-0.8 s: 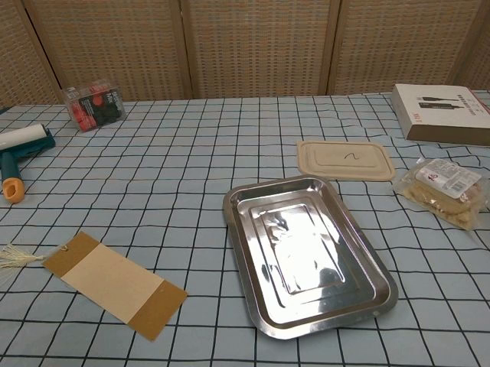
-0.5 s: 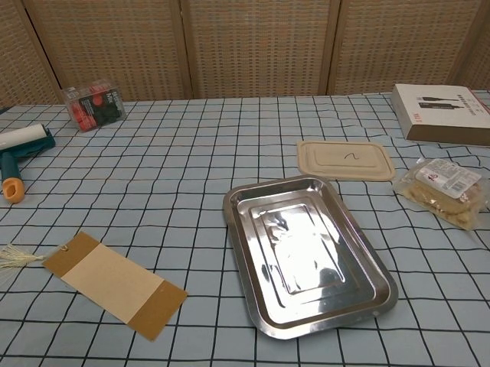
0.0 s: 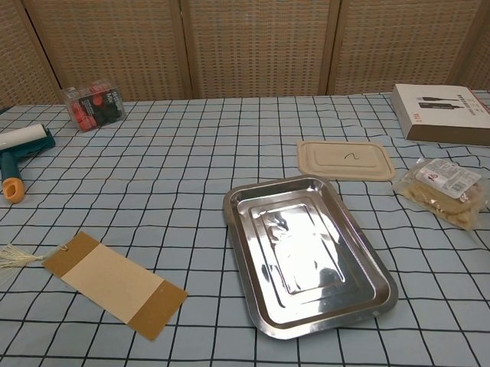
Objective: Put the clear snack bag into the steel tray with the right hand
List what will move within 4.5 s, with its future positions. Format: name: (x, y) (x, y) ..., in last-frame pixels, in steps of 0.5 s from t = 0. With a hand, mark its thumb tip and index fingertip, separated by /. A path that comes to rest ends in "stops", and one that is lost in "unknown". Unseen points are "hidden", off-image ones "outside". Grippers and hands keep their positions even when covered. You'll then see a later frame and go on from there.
clear snack bag: (443, 193) (443, 193) (443, 193) (443, 193) (443, 199) (430, 198) (374, 194) (297, 243) (282, 253) (282, 253)
right robot hand: outside (488, 174)/(462, 97) (457, 197)/(433, 123) (432, 212)/(411, 144) (428, 209)/(417, 161) (409, 200)/(407, 165) (351, 202)/(346, 159) (302, 238)/(270, 160) (358, 199)/(320, 102) outside

